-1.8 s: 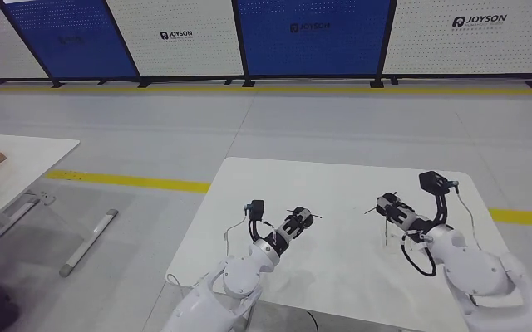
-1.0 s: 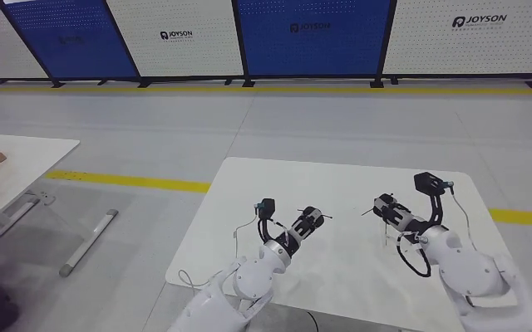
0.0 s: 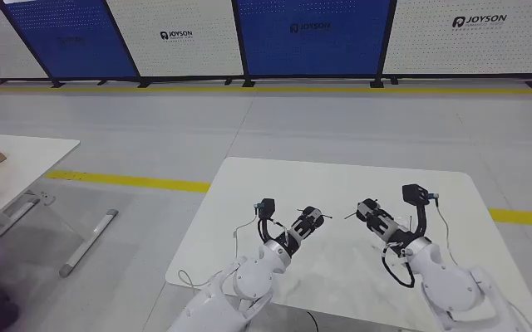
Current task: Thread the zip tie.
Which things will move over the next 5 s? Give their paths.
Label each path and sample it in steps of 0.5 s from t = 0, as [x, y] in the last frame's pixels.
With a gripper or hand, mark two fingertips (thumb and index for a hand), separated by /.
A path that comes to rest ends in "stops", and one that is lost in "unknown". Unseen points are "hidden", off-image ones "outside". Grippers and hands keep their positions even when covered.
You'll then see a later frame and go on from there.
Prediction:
black zip tie: [361, 210] [356, 211] [352, 212] [350, 212] [349, 212] [348, 212] [347, 212] [347, 212] [345, 212] [343, 213] [340, 214]
robot's right gripper: [358, 204]/[358, 204] [359, 202]/[359, 202] [349, 208]/[349, 208] [351, 206]/[351, 206] [348, 204]/[348, 204] [347, 206]/[347, 207] [340, 208]/[340, 208] [342, 204]/[343, 205] [333, 208]/[354, 213] [343, 208]/[351, 210] [340, 211]/[340, 211]

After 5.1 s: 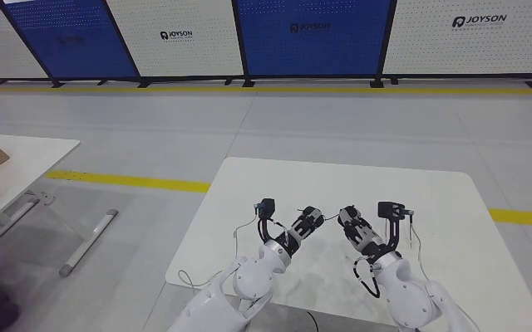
robot's left gripper: [321, 208]/[321, 208] [322, 210]/[322, 209] [317, 215]/[327, 208] [326, 215]/[326, 215] [325, 213]/[326, 212] [315, 222]/[337, 214] [312, 223]/[336, 213] [327, 214]/[327, 214] stops
robot's right gripper: [340, 210]/[340, 210] [342, 210]/[342, 210] [344, 211]/[344, 211] [346, 210]/[347, 210] [346, 210]/[346, 210] [346, 210]/[346, 210] [346, 210]/[346, 211] [345, 210]/[346, 210] [341, 211]/[341, 211] [338, 209]/[346, 211] [334, 212]/[359, 217]

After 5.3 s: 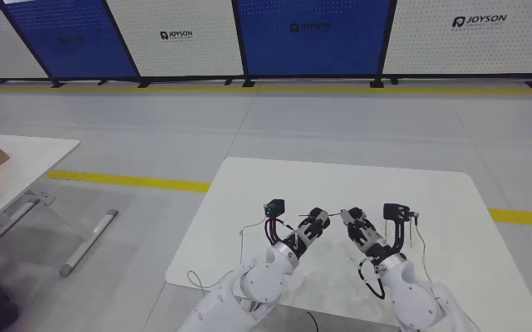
robot's left gripper: [328, 210]/[328, 210] [330, 211]/[331, 211] [330, 211]/[330, 211] [314, 214]/[334, 206] [325, 209]/[327, 208] [327, 209]/[328, 209] [320, 211]/[332, 207] [323, 210]/[329, 208] [329, 210]/[329, 210] stops
robot's right gripper: [339, 211]/[349, 213] [341, 212]/[342, 212] stops

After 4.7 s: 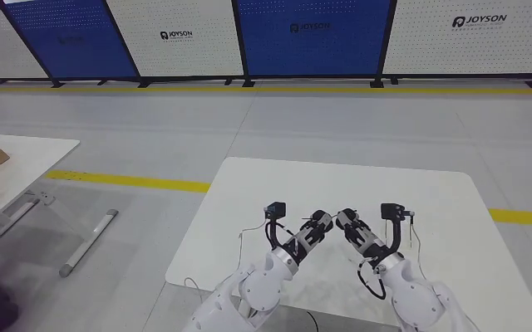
black zip tie: [319, 217] [318, 217] [318, 215] [320, 214] [319, 212] [314, 205] [318, 206] [319, 206] [320, 207] [321, 210] [323, 213]
black zip tie: [339, 213] [343, 213] [344, 212] [345, 212] [345, 209] [341, 202] [346, 201] [346, 202] [347, 204] [347, 207] [347, 209]
robot's left gripper: [331, 212]/[331, 212] [329, 211]/[329, 211] [318, 214]/[335, 208] [325, 209]/[326, 209] [324, 206]/[324, 206] [320, 200]/[320, 200] [324, 201]/[324, 200] [324, 200]/[324, 200] [326, 202]/[326, 202] [328, 205]/[328, 205] [330, 208]/[330, 208]
robot's right gripper: [338, 213]/[338, 213] [341, 212]/[341, 212] [344, 211]/[344, 211] [344, 210]/[344, 210] [335, 212]/[347, 213] [342, 217]/[370, 224] [338, 222]/[373, 223] [335, 221]/[366, 224] [334, 217]/[349, 218] [331, 216]/[345, 216] [331, 215]/[343, 215]

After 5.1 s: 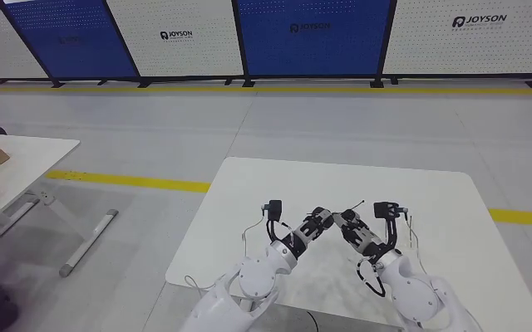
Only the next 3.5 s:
black zip tie: [323, 213] [324, 214] [324, 214] [323, 212] [322, 210] [322, 208] [320, 206] [308, 198]
black zip tie: [347, 210] [343, 212] [343, 212] [340, 212] [336, 212] [329, 212] [328, 210] [318, 205]
robot's left gripper: [330, 209]/[330, 208] [331, 209]/[332, 209] [331, 209]/[331, 209] [329, 206]/[329, 206] [331, 204]/[331, 204] [330, 202]/[330, 202] [328, 200]/[328, 200] [307, 191]/[308, 191]
robot's right gripper: [331, 215]/[342, 215] [337, 215]/[338, 215] [336, 216]/[336, 216] [331, 219]/[332, 219] [332, 220]/[332, 220] [333, 220]/[333, 220] [334, 220]/[335, 220] [376, 201]/[380, 212]

